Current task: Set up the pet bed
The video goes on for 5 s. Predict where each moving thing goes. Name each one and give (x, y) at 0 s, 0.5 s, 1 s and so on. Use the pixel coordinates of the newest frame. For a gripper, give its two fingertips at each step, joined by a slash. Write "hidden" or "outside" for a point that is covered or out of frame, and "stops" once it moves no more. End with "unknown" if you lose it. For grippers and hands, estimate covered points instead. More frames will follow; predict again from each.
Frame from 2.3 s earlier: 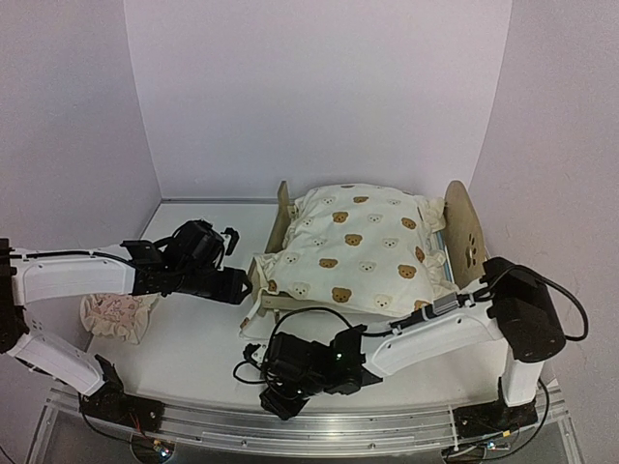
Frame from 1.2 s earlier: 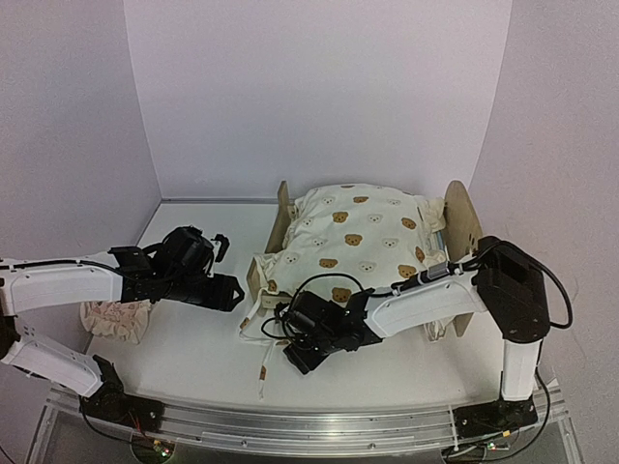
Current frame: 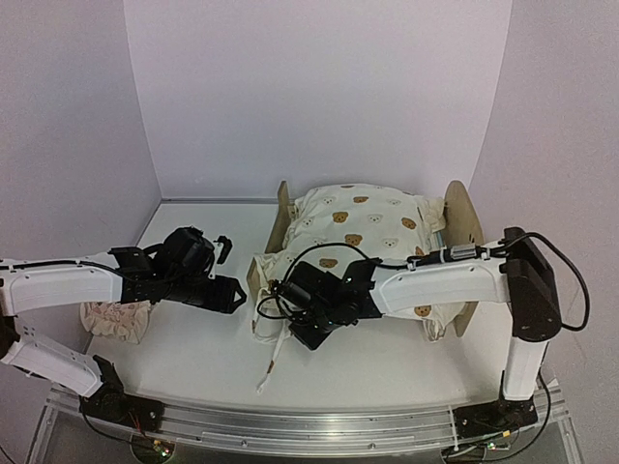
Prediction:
robot's left gripper: (222, 295)/(245, 299) (227, 299)/(244, 301) (240, 311)/(258, 314) (255, 315)/(264, 316) (262, 315)/(262, 315) (260, 318)/(262, 318) (261, 315)/(264, 316) (243, 306)/(254, 307) (239, 318)/(248, 318) (248, 323)/(259, 324) (250, 322)/(263, 323)
robot's right gripper: (306, 328)/(306, 328) (313, 316)/(313, 316) (296, 324)/(296, 324) (297, 329)/(297, 329) (295, 325)/(295, 325) (290, 321)/(290, 321) (282, 316)/(282, 316) (276, 317)/(276, 317) (273, 314)/(273, 314) stops

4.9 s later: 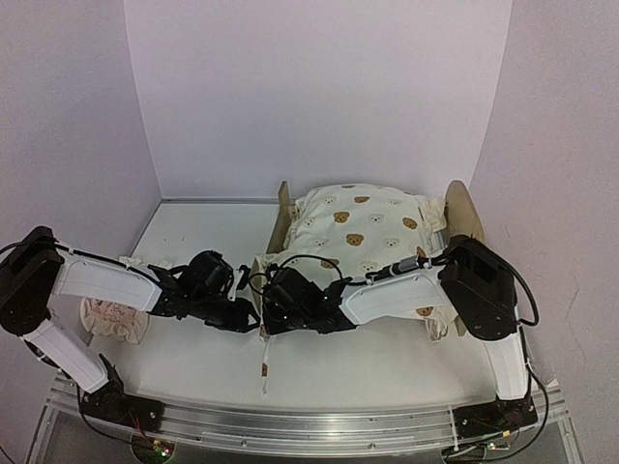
robot's left gripper: (249, 322)/(261, 323) (256, 321)/(267, 322) (258, 322)/(273, 323) (265, 323)/(275, 324) (273, 322)/(273, 322) (271, 321)/(271, 321) (263, 322)/(263, 322) (258, 327)/(258, 327) stops
robot's right gripper: (270, 316)/(270, 316) (272, 318)/(272, 318) (275, 321)/(275, 321) (277, 320)/(277, 320) (277, 321)/(277, 321) (278, 322)/(290, 319) (272, 346)/(293, 337) (253, 373)/(273, 362) (254, 375)/(265, 370) (256, 380)/(265, 376) (272, 377)/(272, 377)

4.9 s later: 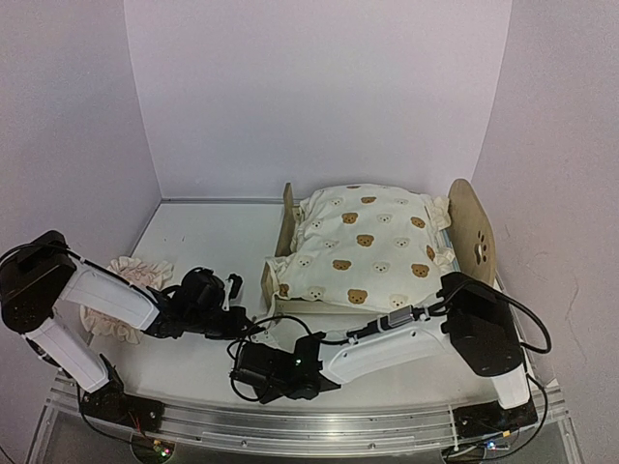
wooden pet bed frame: (381, 261) (381, 261) (381, 261) (381, 261) (380, 261) (375, 262) (375, 262) (375, 262) (375, 262) (370, 262) (343, 260)
cream bear-print cushion with ties: (368, 250) (368, 250) (368, 250) (368, 250) (368, 250) (363, 252) (363, 252) (363, 252) (363, 252) (357, 252) (331, 251)
robot's left gripper: (253, 327)/(253, 327) (252, 322)/(252, 322) (248, 316)/(248, 316) (239, 312)/(239, 312) (216, 303)/(216, 303) (202, 302)/(210, 300) (216, 272)/(243, 272) (235, 274)/(265, 279) (251, 282)/(277, 287) (259, 291)/(266, 292) (229, 287)/(234, 288)
robot's right gripper: (270, 378)/(270, 378) (307, 372)/(307, 372) (344, 336)/(344, 336) (357, 310)/(357, 310) (350, 305)/(350, 305) (337, 322)/(347, 318) (351, 300)/(385, 279) (423, 226)/(466, 212) (466, 233)/(507, 227) (480, 273)/(486, 272) (452, 274)/(456, 274)

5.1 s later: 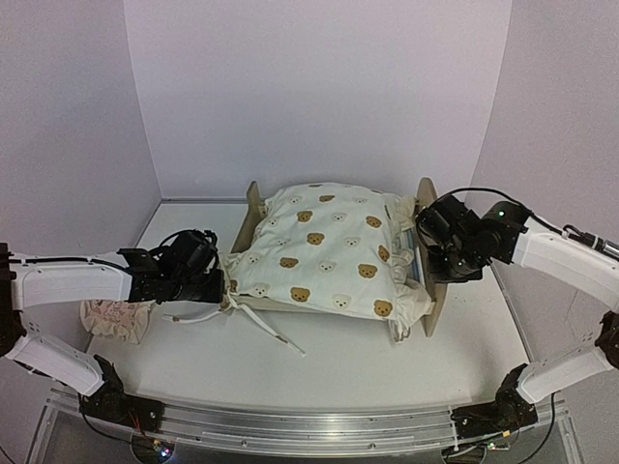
wooden pet bed frame: (336, 260) (312, 258) (301, 257) stops
cream bear-print cushion with ties: (324, 250) (301, 249) (290, 248) (290, 248) (290, 248) (290, 248) (290, 248) (283, 236) (279, 230) stops
robot's left gripper: (216, 286)/(221, 286) (191, 292)/(202, 292) (173, 281)/(210, 279) (209, 250)/(238, 253) (314, 271)/(338, 291) (345, 287)/(365, 312) (347, 298)/(348, 298) (331, 231)/(331, 231) (315, 200)/(315, 200) stops
robot's right gripper: (439, 272)/(443, 272) (412, 266)/(417, 266) (403, 262)/(408, 262) (395, 266)/(425, 256) (403, 283)/(424, 273) (403, 295)/(424, 283) (405, 299)/(426, 287) (384, 293)/(400, 283) (331, 266)/(340, 261) (337, 259)/(346, 253) (341, 269)/(349, 261)

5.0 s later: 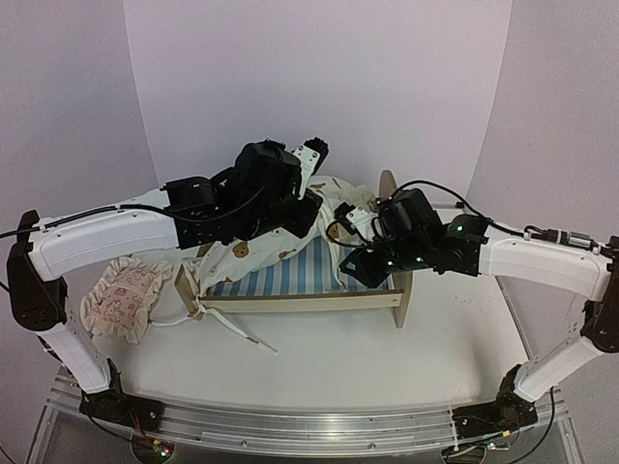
robot's left gripper: (311, 198)/(311, 198) (311, 198)/(311, 198) (310, 196)/(310, 196) (310, 196)/(310, 196) (310, 196)/(310, 196) (310, 196)/(310, 196) (311, 197)/(311, 197) (306, 191)/(306, 191) (300, 187)/(300, 187) (309, 195)/(309, 195) (329, 220)/(329, 220)
robot's right gripper: (341, 268)/(350, 261) (328, 269)/(338, 259) (325, 282)/(335, 273) (322, 263)/(331, 253) (319, 256)/(329, 247) (316, 257)/(327, 247) (317, 256)/(319, 254) (317, 243)/(317, 243) (322, 245)/(322, 245) (364, 220)/(364, 220) (394, 234)/(394, 234)

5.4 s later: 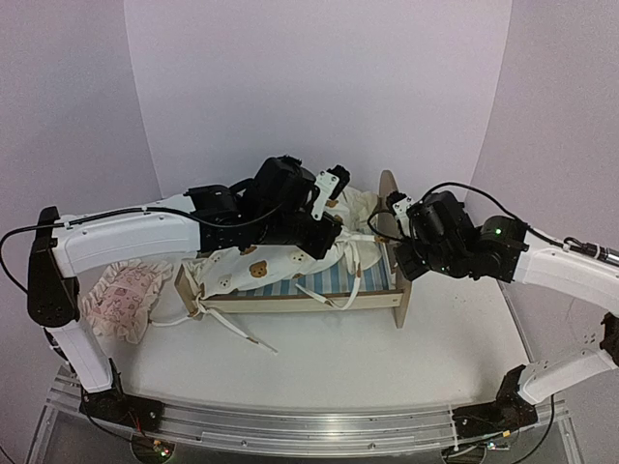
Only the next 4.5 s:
wooden pet bed frame: (301, 257) (303, 256) (304, 255) (304, 255) (304, 255) (304, 256) (306, 257) (298, 262) (290, 263) (288, 260)
cream bear-print cushion with ties: (286, 239) (290, 241) (294, 242) (296, 243) (296, 243) (297, 243) (299, 244) (292, 251) (284, 254) (282, 252)
robot's left gripper: (338, 231)/(338, 231) (346, 238)/(346, 238) (354, 244)/(354, 244) (357, 241)/(357, 241) (358, 242)/(358, 242) (358, 245)/(358, 245) (359, 243)/(362, 245) (370, 245)/(374, 246) (351, 256)/(378, 274) (339, 290)/(356, 315)
robot's right gripper: (403, 246)/(403, 246) (397, 267)/(415, 258) (408, 293)/(427, 285) (404, 287)/(428, 278) (400, 256)/(418, 249) (406, 265)/(423, 261) (415, 264)/(419, 264) (413, 261)/(417, 260) (407, 257)/(411, 256) (402, 248)/(406, 248)

